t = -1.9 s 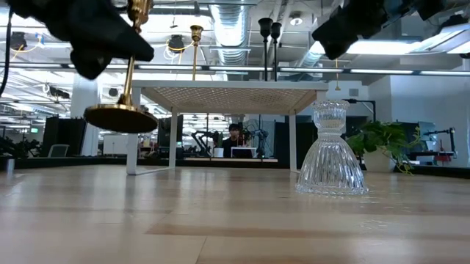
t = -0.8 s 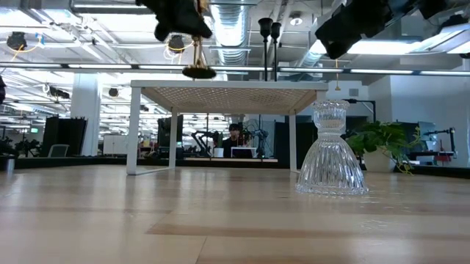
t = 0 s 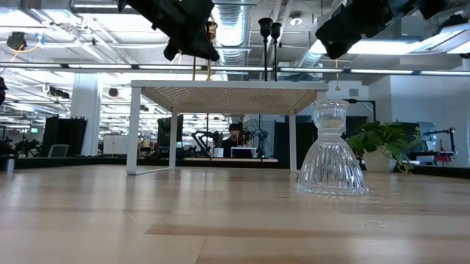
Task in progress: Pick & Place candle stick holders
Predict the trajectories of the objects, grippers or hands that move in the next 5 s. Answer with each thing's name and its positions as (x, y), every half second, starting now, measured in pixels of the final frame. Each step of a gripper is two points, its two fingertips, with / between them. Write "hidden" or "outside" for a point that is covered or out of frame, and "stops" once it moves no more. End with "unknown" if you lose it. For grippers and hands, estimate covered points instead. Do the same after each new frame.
left gripper: (219, 59)/(209, 57) (220, 62)/(210, 60) (218, 65)/(209, 63) (221, 64)/(210, 67) (224, 62)/(212, 69) (224, 60)/(213, 68) (216, 49)/(205, 60) (195, 29)/(187, 45) (184, 21)/(177, 25) (182, 33)/(175, 35) outside
right gripper: (315, 33)/(319, 38) (316, 34)/(319, 39) (316, 34)/(319, 40) (316, 34)/(319, 40) (316, 34)/(319, 40) (316, 35)/(320, 40) (318, 36)/(322, 41) (318, 36)/(322, 41) (320, 33)/(324, 38) (322, 29)/(325, 34) (328, 27)/(331, 33)

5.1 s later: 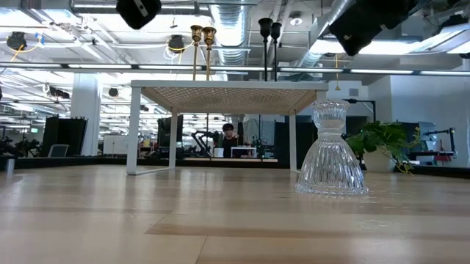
ribbed glass candle holder: (331, 148) (331, 148) (331, 148) (331, 148) (329, 148) (328, 148) (325, 147) (317, 147) (309, 124) (300, 86) (290, 47)
right gripper: (329, 27)/(332, 32) (341, 10)/(339, 26) (350, 38)/(344, 52) (370, 84)/(375, 88) (359, 103)/(363, 98) (347, 122)/(351, 108) (335, 133)/(335, 118) (319, 113)/(303, 128) (304, 85)/(291, 109) (292, 53)/(294, 71) (279, 20)/(296, 33)

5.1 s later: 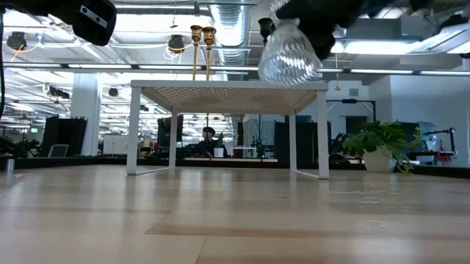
ribbed glass candle holder: (289, 40) (268, 42) (253, 49) (250, 60) (254, 62) stops
right gripper: (276, 14)/(297, 26) (258, 22)/(276, 33) (245, 33)/(262, 43) (240, 50)/(258, 57) (241, 45)/(261, 56) (257, 40)/(270, 54) (283, 50)/(286, 60) (292, 65)/(296, 71) (295, 76)/(299, 80) (276, 68)/(281, 73) (272, 60)/(276, 65)

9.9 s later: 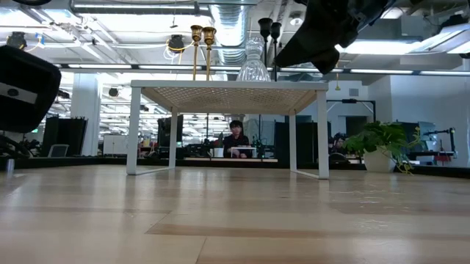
ribbed glass candle holder: hidden (26, 40) (102, 27) (187, 35) (201, 46) (209, 58) (213, 62) stops
left gripper: outside outside outside (199, 17)/(183, 21) (210, 31)/(196, 36) (218, 48)/(203, 52) (223, 54)/(208, 59) (224, 53)/(208, 59) (225, 51)/(208, 59) (225, 42)/(208, 57) (220, 32)/(209, 49)
right gripper: (275, 60)/(278, 65) (284, 71)/(288, 76) (288, 77)/(293, 82) (298, 83)/(303, 87) (310, 60)/(314, 65) (344, 33)/(347, 39) (360, 22)/(364, 28) stops

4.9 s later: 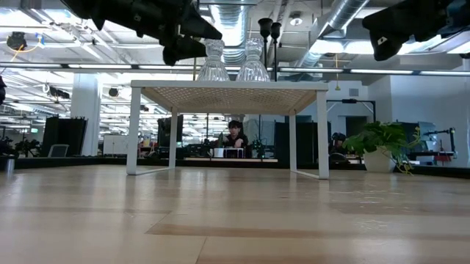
left gripper: (222, 37)/(209, 53) (211, 13)/(209, 32) (208, 17)/(204, 36) (201, 35)/(198, 45) (199, 51)/(196, 55) (203, 64)/(198, 68) (206, 65)/(201, 70) (192, 60)/(188, 64) (165, 34)/(161, 38) (146, 33)/(143, 37) (145, 40)/(142, 45)

